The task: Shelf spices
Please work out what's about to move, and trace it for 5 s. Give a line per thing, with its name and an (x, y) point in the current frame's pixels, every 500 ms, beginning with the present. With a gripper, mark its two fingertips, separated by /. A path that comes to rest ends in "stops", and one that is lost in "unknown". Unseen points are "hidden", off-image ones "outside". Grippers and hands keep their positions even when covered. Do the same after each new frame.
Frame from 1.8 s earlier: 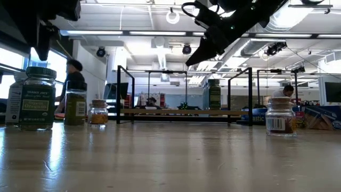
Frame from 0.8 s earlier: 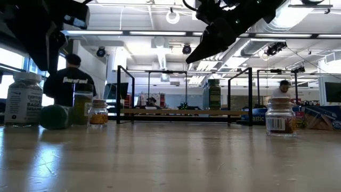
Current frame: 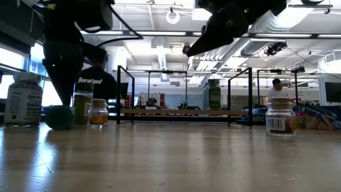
green oregano jar: (60, 117) (105, 122) (123, 123) (123, 123) (135, 91) (150, 40) (143, 12) (144, 12) (150, 15) (183, 23) (209, 48)
small corked glass jar: (98, 113) (113, 113) (118, 113) stops
robot's left gripper: (67, 108)/(67, 108) (127, 63)/(127, 59) (111, 70)/(87, 59) (139, 108)/(104, 108) (129, 127)/(111, 128) (151, 52)/(135, 31) (151, 26)/(132, 4) (153, 28)/(135, 6) (155, 30)/(137, 8) (159, 66)/(144, 39) (163, 75)/(155, 51)
robot's right gripper: (187, 54)/(187, 55) (197, 56)/(195, 57) (210, 44)/(200, 54) (212, 24)/(199, 42) (222, 56)/(206, 68) (186, 4)/(173, 11) outside outside outside outside (205, 60)/(203, 61)

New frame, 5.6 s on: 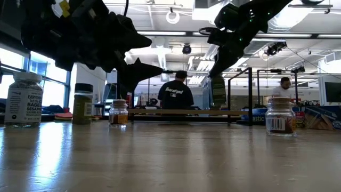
robot's right gripper: (209, 77)/(208, 78) (210, 78)/(209, 79) (211, 79)/(210, 79) (211, 80)/(209, 77) (217, 67)/(213, 68) (223, 94)/(223, 94) (223, 95)/(223, 95) (224, 94)/(224, 94) (223, 94)/(223, 94) (216, 90)/(216, 90) (215, 88)/(215, 88)

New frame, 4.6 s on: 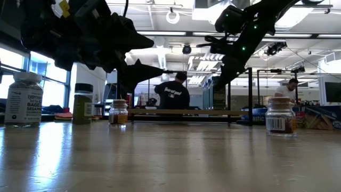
small corked glass jar: (281, 116) (281, 116) (281, 116) (281, 116) (260, 105) (235, 95) (212, 98) (189, 101) (181, 102) stops
robot's left gripper: (162, 72)/(153, 46) (162, 72)/(153, 46) (163, 71)/(153, 46) (163, 71)/(152, 48) (162, 72)/(153, 48) (160, 77)/(152, 58) (158, 78)/(151, 58) (158, 79)/(151, 60) (157, 78)/(150, 58) (123, 65)/(115, 47) (116, 92)/(114, 91)
robot's right gripper: (216, 90)/(216, 90) (212, 80)/(212, 80) (238, 45)/(237, 47) (278, 79)/(256, 87) (293, 115)/(270, 115) (209, 66)/(206, 70) (180, 82)/(182, 82) (187, 100)/(189, 101) (179, 99)/(182, 99) (176, 55)/(177, 57) (191, 31)/(195, 35)

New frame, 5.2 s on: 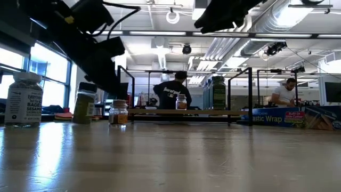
black-lidded jar of green spice: (85, 103) (36, 115) stops
small corked glass jar: (118, 113) (118, 113) (141, 107) (163, 102) (185, 96) (183, 101) stops
robot's left gripper: (124, 100)/(125, 99) (121, 109)/(122, 108) (130, 100)/(131, 99) (186, 74)/(189, 73) (184, 91)/(189, 90) (180, 94)/(185, 93) (180, 93)/(186, 93) (183, 79)/(187, 78) (183, 95)/(184, 95) (183, 93)/(184, 94) (142, 60)/(141, 61)
robot's right gripper: (195, 27)/(200, 32) (195, 26)/(201, 31) (199, 13)/(204, 20) outside/(220, 0) outside/(222, 3) outside/(222, 3) outside/(222, 3) outside/(222, 3) outside/(222, 4) outside/(222, 5) (213, 5)/(219, 12)

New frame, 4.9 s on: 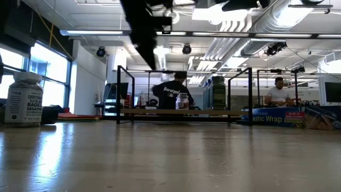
small corked glass jar: hidden hidden hidden hidden hidden (44, 113) (119, 115) (119, 115) (131, 116) (144, 116) (156, 116)
robot's left gripper: (154, 70)/(154, 70) (97, 10)/(95, 6) outside (9, 96)/outside outside (71, 94)/(57, 90) (183, 99)/(181, 99) (112, 84)/(106, 82) (83, 111)/(75, 104) (123, 134)/(121, 133) (124, 134)/(121, 134)
robot's right gripper: (215, 2)/(221, 9) (203, 4)/(207, 14) outside/(199, 2) outside/(199, 2) outside/(199, 2) outside outside outside/(205, 14) (128, 51)/(130, 66) (128, 98)/(135, 100) (144, 111)/(147, 112)

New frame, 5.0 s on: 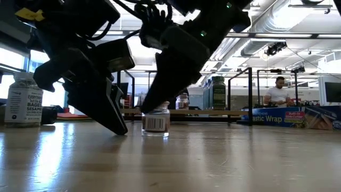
small corked glass jar: (156, 116) (169, 98) (180, 85) (182, 91) (184, 98) (185, 101) stops
robot's left gripper: (124, 134)/(121, 134) (122, 136)/(119, 136) (120, 134)/(118, 135) (120, 133)/(119, 134) (121, 133)/(119, 134) (122, 132)/(121, 133) (122, 132)/(121, 133) (123, 132)/(121, 132) (125, 130)/(123, 130) (124, 131)/(122, 131) (131, 125)/(130, 126)
robot's right gripper: (144, 111)/(147, 112) (179, 84)/(180, 84) (174, 87)/(178, 87) (176, 94)/(182, 93) (179, 75)/(183, 74) (186, 97)/(187, 97) (180, 94)/(182, 94) (183, 92)/(184, 92) (180, 95)/(181, 95) (181, 67)/(182, 67) outside/(233, 3)

